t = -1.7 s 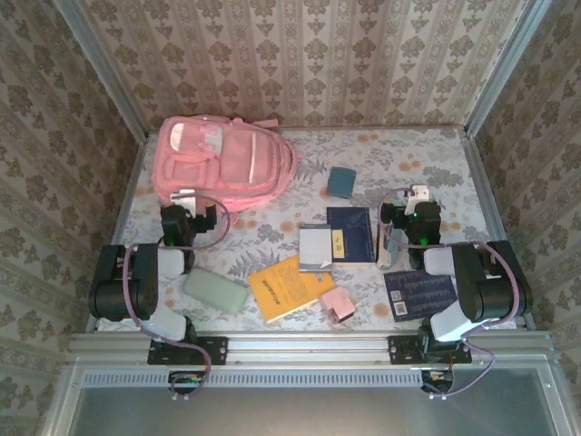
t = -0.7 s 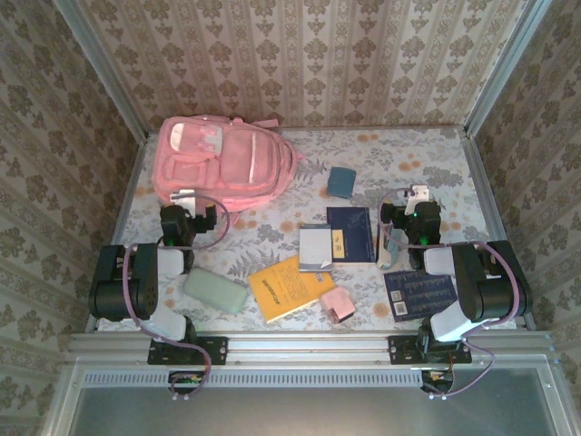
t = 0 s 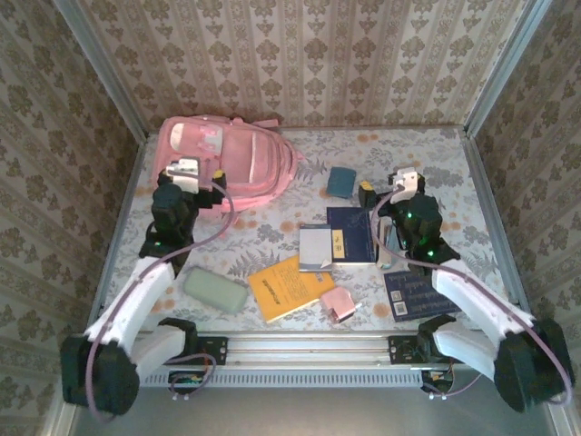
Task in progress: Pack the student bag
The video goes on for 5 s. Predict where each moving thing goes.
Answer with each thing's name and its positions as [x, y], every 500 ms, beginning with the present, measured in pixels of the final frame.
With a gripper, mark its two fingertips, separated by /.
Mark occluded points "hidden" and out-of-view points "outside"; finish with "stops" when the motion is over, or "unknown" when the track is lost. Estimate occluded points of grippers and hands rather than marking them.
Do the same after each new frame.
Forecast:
pink backpack: [224, 163] [224, 163] [224, 163] [224, 163] [224, 163] [224, 163] [223, 166] [224, 172] [228, 181] [232, 191] [233, 189]
robot's left gripper: [179, 168]/[216, 171] [201, 194]/[237, 195] [189, 266]/[219, 248] [207, 232]/[237, 218] [239, 168]/[257, 160] [254, 164]/[267, 157] [259, 167]/[260, 166] [252, 161]/[252, 160] [263, 162]/[263, 161] [262, 157]/[262, 157] [259, 149]/[259, 149]
robot's right gripper: [366, 181]/[401, 174] [346, 174]/[384, 166] [295, 247]/[323, 232] [307, 234]/[336, 227] [308, 235]/[330, 232] [317, 245]/[337, 243] [319, 244]/[336, 242] [291, 248]/[308, 238] [268, 245]/[280, 231] [273, 237]/[283, 226] [275, 233]/[286, 222]

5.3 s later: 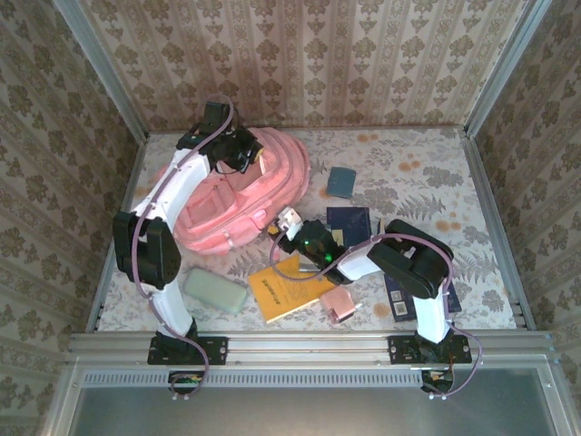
pink backpack: [233, 189] [233, 189] [233, 189] [235, 191] [236, 193] [243, 194] [262, 178] [266, 176] [264, 175] [262, 175] [258, 176]
robot's left gripper: [261, 151]/[261, 151] [260, 151]/[260, 150] [259, 151]/[259, 151] [259, 151]/[259, 151] [259, 153]/[259, 153] [273, 151]/[273, 151] [260, 162]/[275, 152] [219, 205]/[231, 187] [221, 199]/[226, 190] [212, 198]/[216, 191] [202, 199]/[206, 192]
robot's right gripper: [271, 225]/[282, 215] [275, 225]/[283, 218] [272, 222]/[279, 216] [276, 222]/[277, 221] [289, 220]/[290, 220] [293, 220]/[293, 219] [272, 229]/[272, 229] [270, 230]/[271, 230] [271, 230]/[271, 230] [280, 231]/[281, 231] [296, 226]/[296, 226]

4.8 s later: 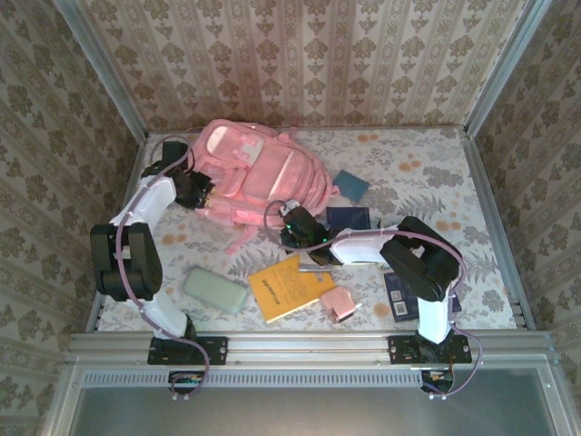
pink backpack: [260, 174] [255, 177] [249, 180] [240, 181] [236, 180] [234, 180] [230, 181] [226, 181] [222, 182] stops
robot's left gripper: [207, 198]/[210, 192] [192, 197]/[197, 188] [203, 197]/[216, 182] [230, 222]/[243, 211] [228, 245]/[234, 232] [230, 233]/[234, 226] [220, 228]/[220, 228] [208, 231]/[208, 231] [198, 225]/[203, 218] [239, 208]/[257, 210] [251, 219]/[261, 224]
robot's right gripper: [287, 229]/[288, 229] [304, 224]/[304, 223] [281, 236]/[281, 235] [271, 237]/[271, 236] [265, 237]/[265, 237] [263, 239]/[264, 238] [264, 240]/[264, 239] [274, 234]/[275, 234] [279, 226]/[280, 226] [274, 227]/[274, 227] [271, 224]/[272, 224]

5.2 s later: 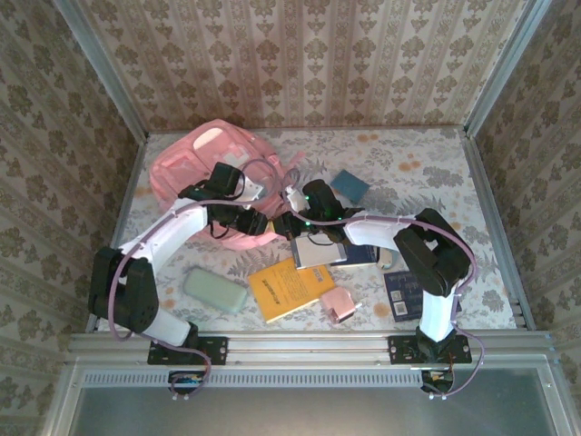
robot's left gripper: [253, 222]/[264, 226] [252, 224]/[262, 228] [256, 227]/[256, 227] [252, 220]/[253, 220] [254, 215]/[254, 215] [249, 205]/[250, 205] [237, 191]/[237, 191] [259, 185]/[259, 186] [203, 201]/[218, 197] [214, 255]/[217, 238] [217, 238]/[217, 221]
robot's right gripper: [271, 224]/[271, 224] [271, 226]/[271, 226] [270, 227]/[270, 227] [275, 222]/[276, 222] [287, 211]/[287, 211] [288, 201]/[288, 201] [272, 209]/[272, 209] [274, 209]/[275, 209] [251, 227]/[251, 227] [234, 233]/[235, 233] [235, 234]/[235, 234]

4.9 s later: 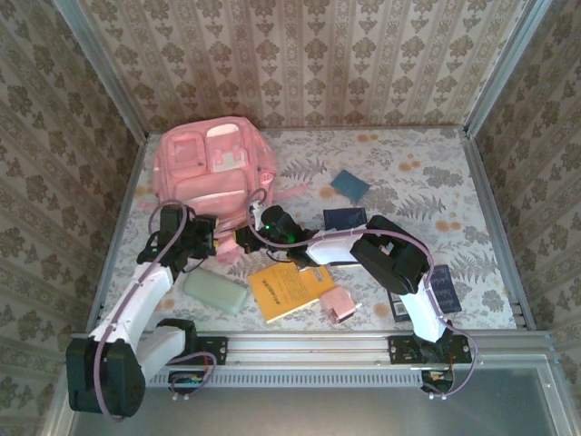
robot's left gripper: [216, 238]/[216, 222] [218, 232]/[218, 223] [215, 225]/[215, 224] [215, 222]/[215, 221] [219, 225]/[219, 224] [227, 228]/[227, 227] [227, 230]/[227, 229] [227, 230]/[227, 229] [217, 224]/[218, 214] [210, 220]/[213, 198] [225, 212]/[229, 192]
robot's right gripper: [234, 234]/[235, 234] [236, 236]/[237, 236] [244, 233]/[244, 233] [249, 228]/[249, 228] [254, 230]/[254, 230] [256, 233]/[256, 232] [252, 235]/[255, 233] [252, 235]/[254, 234] [260, 236]/[260, 236] stops

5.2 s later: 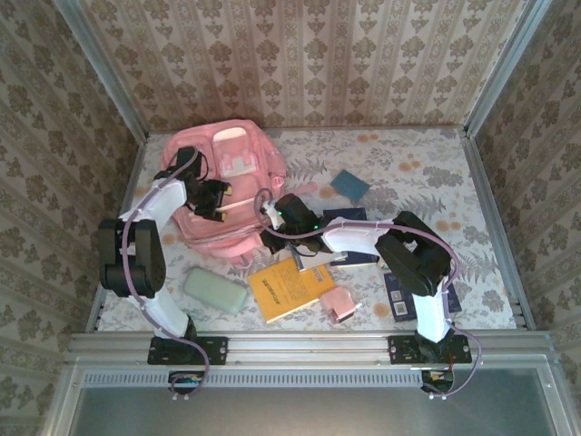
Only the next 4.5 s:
pink backpack: [225, 186] [224, 186] [224, 184] [227, 181] [243, 175] [259, 170] [280, 174] [293, 176] stops
teal wallet: [350, 185] [350, 185] [350, 185] [350, 185] [350, 185] [350, 185] [374, 199] [389, 208] stops
robot's left gripper: [226, 214]/[230, 196] [224, 223]/[229, 207] [225, 211]/[225, 210] [217, 192]/[217, 192] [214, 183]/[214, 183] [249, 162]/[249, 162] [216, 192]/[225, 183] [228, 229]/[234, 220] [231, 237]/[236, 229] [234, 229]/[234, 229]
robot's right gripper: [263, 236]/[263, 236] [263, 237]/[264, 237] [265, 236]/[266, 236] [271, 227]/[271, 227] [280, 213]/[280, 213] [271, 227]/[271, 227] [254, 235]/[254, 235] [254, 234]/[255, 233] [257, 233]/[258, 233] [262, 235]/[262, 235]

